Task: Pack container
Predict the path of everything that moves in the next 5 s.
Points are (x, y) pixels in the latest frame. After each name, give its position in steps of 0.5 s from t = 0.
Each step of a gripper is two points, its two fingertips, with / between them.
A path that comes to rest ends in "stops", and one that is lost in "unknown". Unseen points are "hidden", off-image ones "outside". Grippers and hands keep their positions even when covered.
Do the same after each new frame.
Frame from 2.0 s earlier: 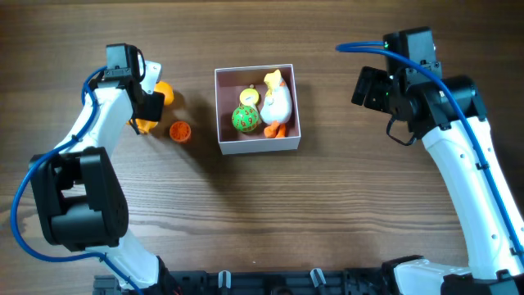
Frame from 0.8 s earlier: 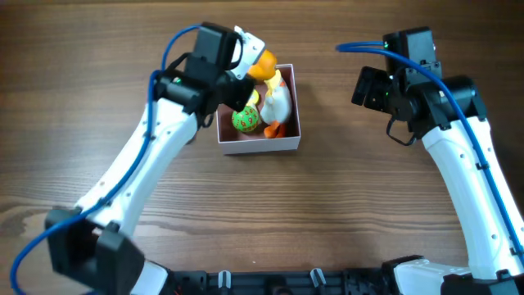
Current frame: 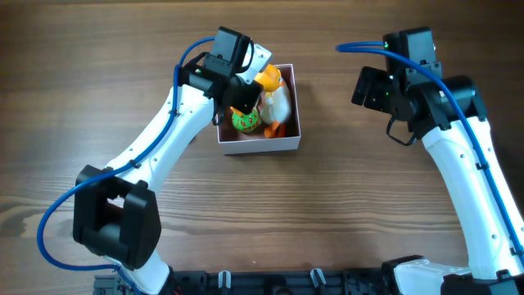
orange dinosaur toy: (258, 89) (256, 89) (255, 89) (254, 89) (255, 91) (254, 93) (253, 94) (254, 94) (261, 97) (269, 108) (269, 109)
white square box: (258, 109) (258, 109) (258, 109) (258, 109) (256, 112) (255, 114) (255, 115) (255, 115) (260, 119) (269, 129) (269, 129)
white plush duck: (276, 105) (276, 105) (276, 105) (276, 105) (275, 108) (275, 112) (275, 113) (275, 113) (279, 119) (288, 131) (288, 133)
green patterned ball: (245, 118) (240, 116) (235, 114) (233, 112) (232, 114) (231, 116) (231, 116) (232, 115) (239, 119) (248, 130) (249, 135)
yellow wooden rattle: hidden hidden (251, 104) (251, 104) (250, 108) (250, 110) (251, 111) (251, 111) (256, 115) (265, 125) hidden
robot's left gripper: (250, 91)/(250, 91) (234, 80)/(267, 102) (254, 72)/(263, 77) (257, 72)/(266, 77) (253, 86)/(259, 88) (262, 74)/(268, 76) (235, 69)/(243, 71) (235, 96)/(242, 98) (248, 101)/(248, 101) (246, 102)/(270, 109) (258, 96)/(258, 96)

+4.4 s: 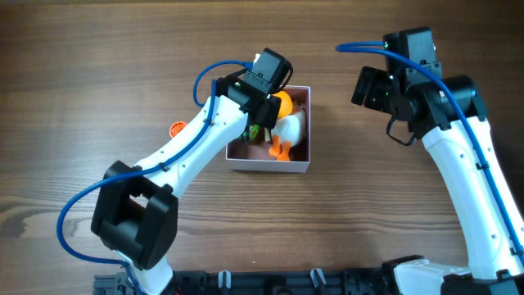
green patterned ball: (247, 129) (249, 134) (250, 138) (251, 143) stops
robot's left gripper: (245, 104)/(269, 112) (259, 97)/(260, 97) (247, 88)/(247, 88) (248, 105)/(248, 105) (235, 62)/(248, 64) (157, 104)/(202, 102) (163, 120)/(203, 113) (171, 133)/(208, 127) (164, 139)/(201, 134) (165, 136)/(201, 132) (169, 136)/(197, 133)

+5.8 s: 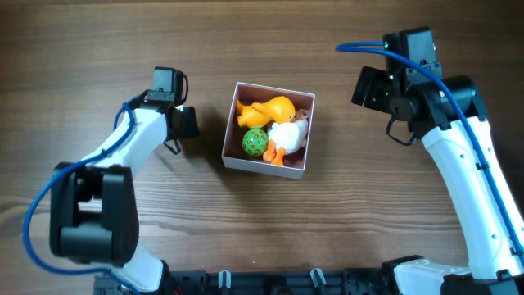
small orange disc: hidden (187, 108) (250, 131) (251, 140) (253, 149) (255, 157) stops
robot's left gripper: (173, 128)/(190, 126) (177, 106)/(196, 104) (242, 126)/(260, 131) (247, 138)/(272, 145) (201, 98)/(241, 101) (117, 105)/(157, 90) stops
robot's right gripper: (365, 86)/(411, 99) (365, 86)/(411, 99) (365, 86)/(411, 99) (365, 86)/(411, 99) (365, 86)/(411, 99) (365, 86)/(411, 99) (390, 83)/(440, 100) (499, 184)/outside (420, 159)/(468, 164) (384, 145)/(430, 143) (367, 153)/(411, 148)

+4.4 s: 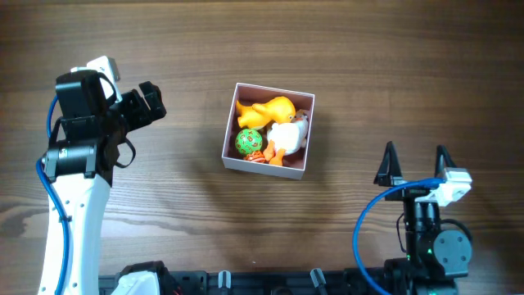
robot's left gripper: (117, 105)/(157, 91) (118, 105)/(157, 91) (118, 105)/(157, 91) (117, 105)/(157, 91) (62, 144)/(121, 138) (79, 218)/(137, 216) (113, 156)/(162, 159) (127, 150)/(171, 150) (136, 155)/(177, 154) (140, 154)/(185, 159) (140, 154)/(185, 159)
robot's right gripper: (391, 143)/(437, 145) (369, 151)/(413, 147) stops

